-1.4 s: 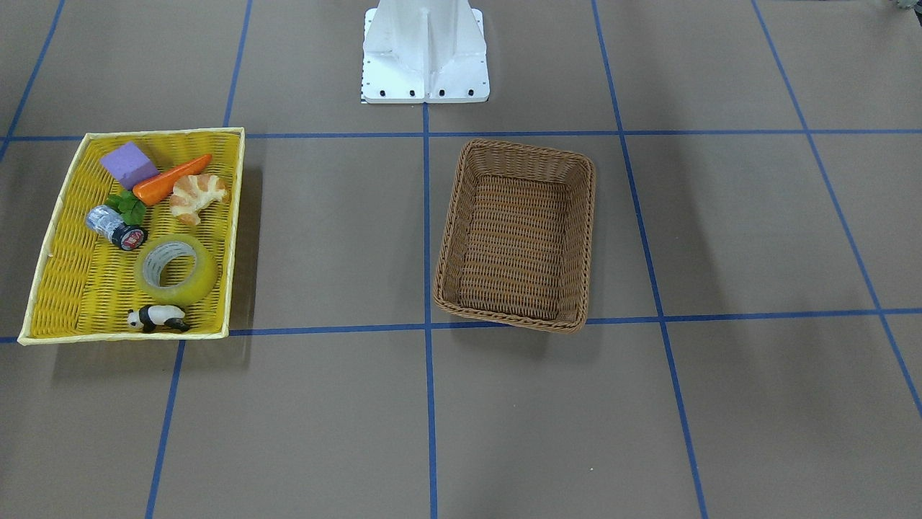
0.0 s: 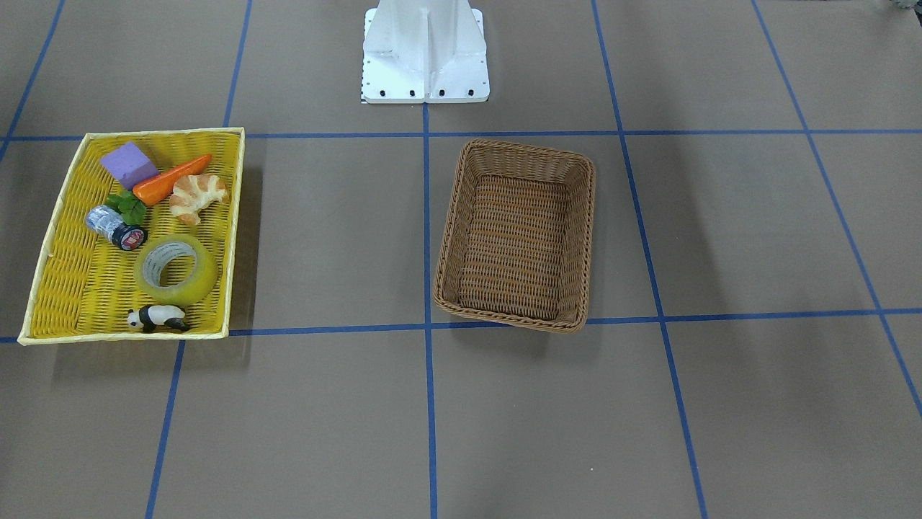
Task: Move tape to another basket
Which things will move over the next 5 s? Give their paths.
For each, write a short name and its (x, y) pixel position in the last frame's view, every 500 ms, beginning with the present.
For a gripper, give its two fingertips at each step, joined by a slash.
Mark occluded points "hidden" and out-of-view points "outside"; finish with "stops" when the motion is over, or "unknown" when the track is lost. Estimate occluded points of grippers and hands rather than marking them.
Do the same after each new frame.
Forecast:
robot's right gripper: outside outside outside (69, 229)/(3, 257) (126, 246)/(70, 277) (153, 264)/(100, 295) (163, 269)/(113, 297) (168, 266)/(119, 293) (166, 268)/(125, 291) (156, 275)/(144, 281) (133, 263)/(121, 271)

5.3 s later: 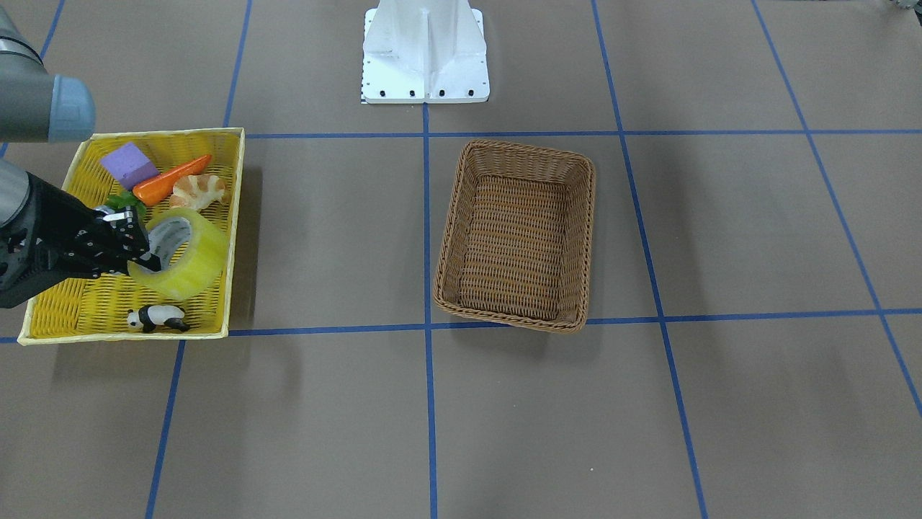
yellow tape roll: (180, 254) (284, 228) (351, 183) (394, 127) (435, 74) (448, 48) (454, 28) (453, 19) stops
robot's left gripper: outside outside/(890, 262) (850, 263)/(828, 265) (745, 236)/(749, 241) (660, 187)/(664, 185) (603, 133)/(622, 120) (567, 79)/(595, 59) (559, 56)/(588, 35) (525, 35)/(549, 10) (496, 20)/outside (482, 12)/outside
robot's right gripper: (159, 265)/(146, 272) (260, 248)/(249, 254) (363, 192)/(355, 197) (400, 139)/(394, 146) (429, 93)/(425, 102) (449, 56)/(444, 67) (452, 39)/(448, 51) (451, 30)/(448, 42) stops

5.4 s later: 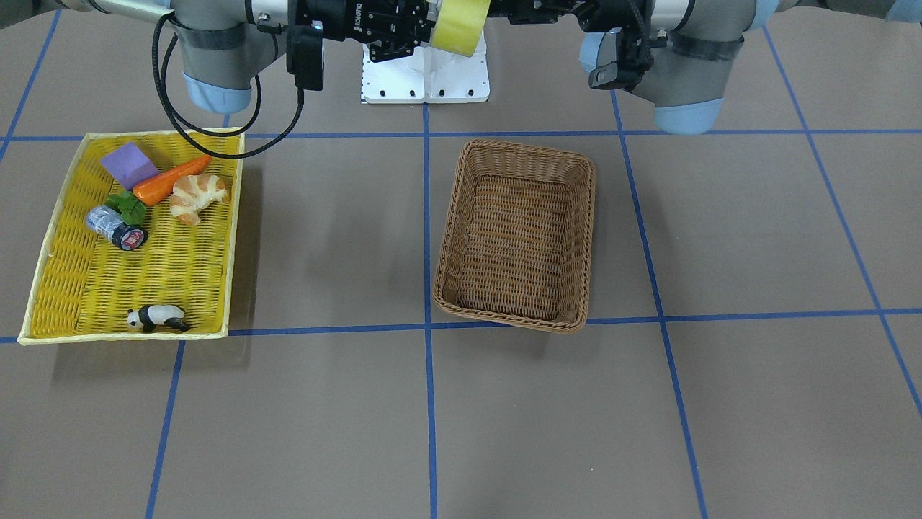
yellow tape roll: (460, 17) (460, 17) (460, 17) (460, 17) (470, 17) (479, 19) (481, 24) (482, 57) (484, 110) (488, 162) (515, 207)
robot's left gripper: (474, 6)/outside (468, 3)/outside (466, 1)/outside outside outside outside outside (458, 58)/(458, 52) (445, 121)/(439, 117) (467, 158)/(457, 156) (501, 206)/(490, 205)
robot's right gripper: (458, 28)/(454, 40) (458, 28)/(454, 40) (458, 28)/(454, 40) (458, 27)/(455, 39) (460, 15)/(450, 47) (458, 1)/(444, 50) (420, 29)/(404, 78) (343, 122)/(311, 165) (223, 203)/(174, 237) (125, 261)/(56, 288) (46, 274)/outside

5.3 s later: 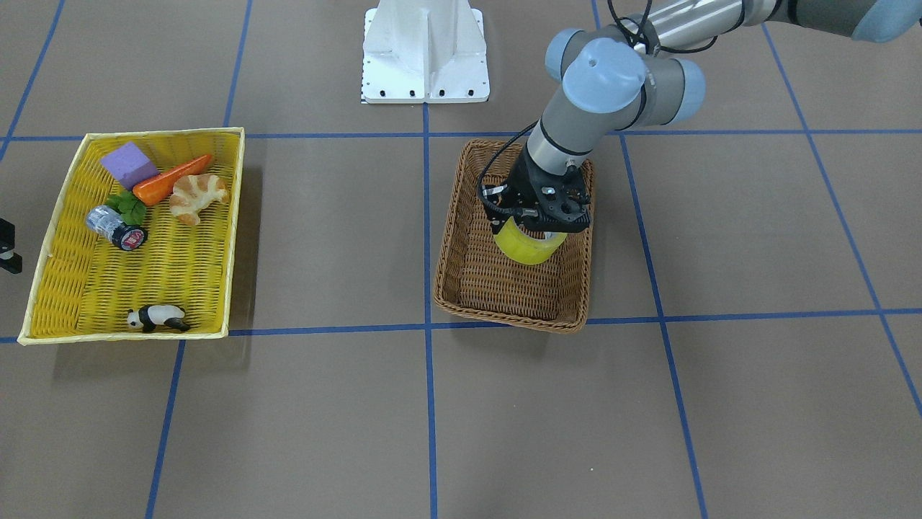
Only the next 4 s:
yellow tape roll: (530, 234) (525, 237) (520, 241) stops
robot's left gripper: (506, 231)/(494, 231) (504, 246)/(493, 246) (527, 216)/(482, 212) (637, 202)/(576, 197) (854, 214)/(787, 210) outside outside stops
robot's right gripper: (18, 266)/outside outside outside outside outside outside outside outside outside

